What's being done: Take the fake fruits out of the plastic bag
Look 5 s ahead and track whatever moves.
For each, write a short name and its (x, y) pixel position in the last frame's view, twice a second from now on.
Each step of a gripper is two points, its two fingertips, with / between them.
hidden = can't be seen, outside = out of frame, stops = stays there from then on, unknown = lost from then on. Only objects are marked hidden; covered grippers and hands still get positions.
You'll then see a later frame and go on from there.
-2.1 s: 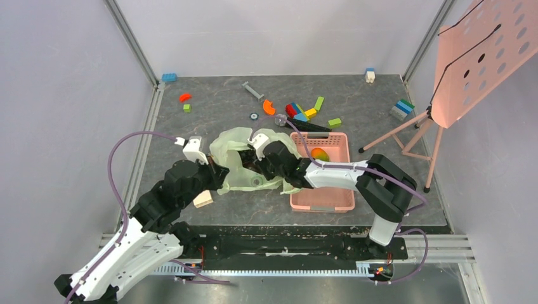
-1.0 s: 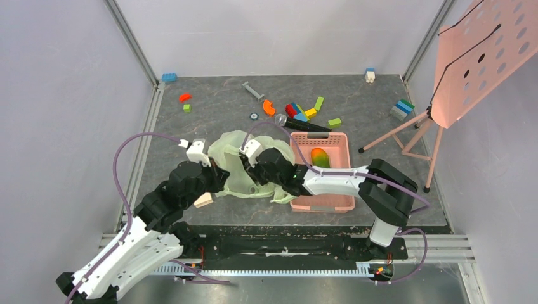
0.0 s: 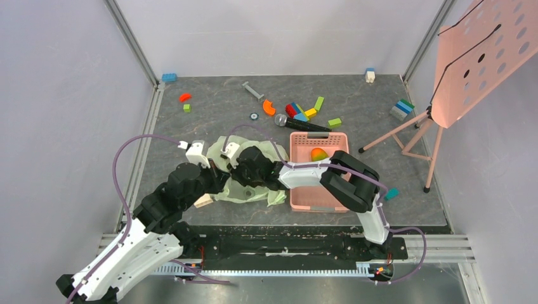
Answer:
robot's right gripper: (232, 177)/(233, 175) (234, 178)/(240, 168) (249, 174)/(263, 159) (254, 182)/(267, 169) (257, 177)/(266, 168) (252, 174)/(266, 160) (249, 172)/(266, 161) (252, 172)/(265, 164) (247, 164)/(260, 153) (267, 148)/(282, 137) (309, 157)/(325, 150)

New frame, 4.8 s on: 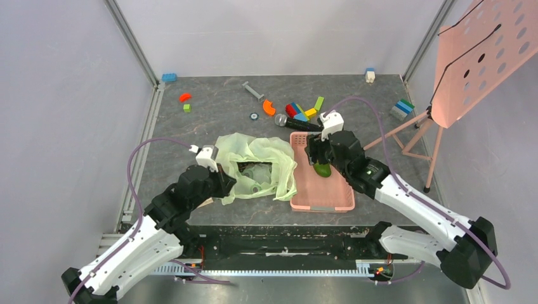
robot's right gripper: (306, 148)/(323, 142) (304, 169)/(319, 163) (303, 172)/(320, 165) (301, 152)/(310, 147) (259, 177)/(260, 176) (258, 197)/(258, 196) (242, 179)/(243, 178) (245, 177)/(246, 177) (247, 176)/(247, 175) (247, 181)/(248, 181) (248, 170)/(249, 169)

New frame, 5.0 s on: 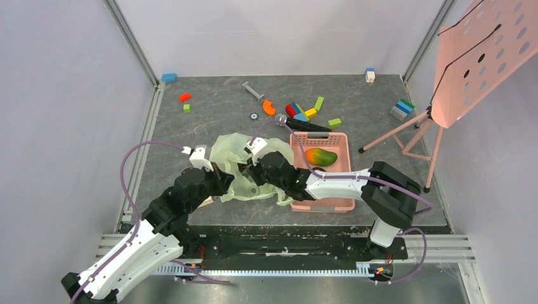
black fake grape bunch: (245, 170) (245, 170) (245, 170) (245, 170) (245, 169) hidden hidden hidden (252, 176) (252, 171) (259, 154)
robot's right gripper: (247, 170)/(248, 170) (247, 186)/(247, 185) (242, 178)/(248, 171) (251, 181)/(254, 169) (244, 172)/(246, 162) (244, 167)/(245, 163) (246, 165)/(246, 165) (248, 163)/(248, 163) (253, 161)/(253, 161) (253, 159)/(253, 159) (244, 142)/(244, 142)

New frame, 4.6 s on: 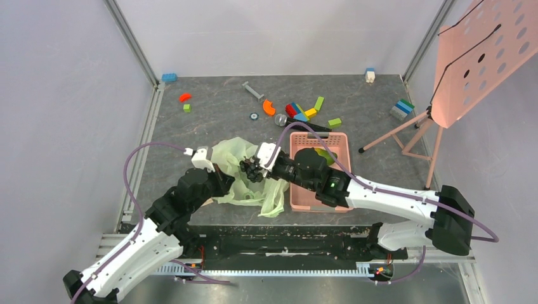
light green plastic bag: (250, 175) (250, 176) (251, 176) (251, 176) (251, 176) (251, 176) (252, 176) (252, 176) (252, 176) (251, 174) (253, 163)
black fake grape bunch: (251, 169) (262, 147) (295, 129) (308, 148) (306, 165) (302, 177) (301, 185) stops
robot's right gripper: (252, 157)/(252, 157) (246, 135)/(246, 135) (299, 107)/(299, 107) (316, 135)/(316, 135) (319, 155)/(319, 155) (310, 159)/(316, 156) (294, 157)/(303, 149) (254, 181)/(255, 179) (247, 189)/(247, 189) (244, 171)/(244, 171) (243, 154)/(250, 151)

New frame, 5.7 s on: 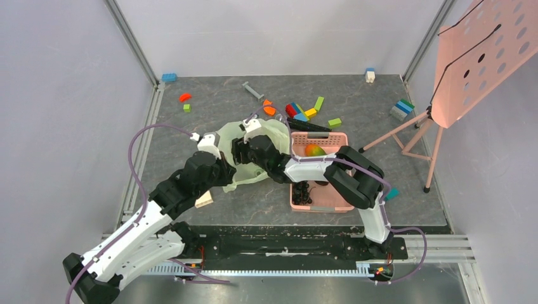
light green plastic bag: (253, 154) (260, 156) (264, 158) (260, 162) (256, 162) (254, 158) (253, 153) (254, 151) (254, 148) stops
robot's left gripper: (235, 169)/(235, 169) (246, 174)/(246, 174) (246, 174)/(255, 177) (218, 147)/(241, 149) (223, 142)/(236, 137) (217, 148)/(228, 143) (217, 149)/(227, 144) (221, 149)/(230, 144) (225, 148)/(231, 145) (228, 146)/(228, 146) (229, 146)/(229, 146)
robot's right gripper: (230, 150)/(242, 144) (247, 148)/(254, 144) (260, 156)/(268, 152) (259, 157)/(269, 152) (253, 157)/(264, 152) (245, 155)/(259, 149) (242, 154)/(254, 148) (250, 150)/(263, 145) (240, 146)/(256, 139) (238, 150)/(254, 142) (246, 151)/(258, 144)

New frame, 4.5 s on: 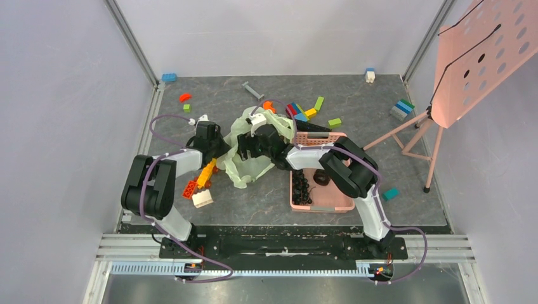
light green plastic bag: (255, 147) (257, 145) (258, 145) (259, 151) (259, 158) (259, 158) (259, 158) (259, 156) (258, 152) stops
green fake avocado: hidden hidden (259, 141) (262, 144) hidden hidden (263, 155) (257, 155) hidden hidden hidden
robot's left gripper: (228, 146)/(228, 146) (229, 146)/(229, 146) (228, 146)/(228, 146) (226, 152)/(226, 152) (225, 158)/(225, 158) (224, 155)/(226, 154) (220, 146)/(225, 141) (224, 134)/(227, 132) (234, 135)/(234, 135) stops
robot's right gripper: (238, 150)/(254, 142) (247, 150)/(259, 144) (257, 148)/(269, 141) (262, 164)/(272, 158) (255, 168)/(268, 160) (252, 157)/(265, 150) (263, 155)/(270, 152) (249, 149)/(265, 141) (238, 153)/(253, 143) (237, 154)/(248, 146) (247, 149)/(259, 141)

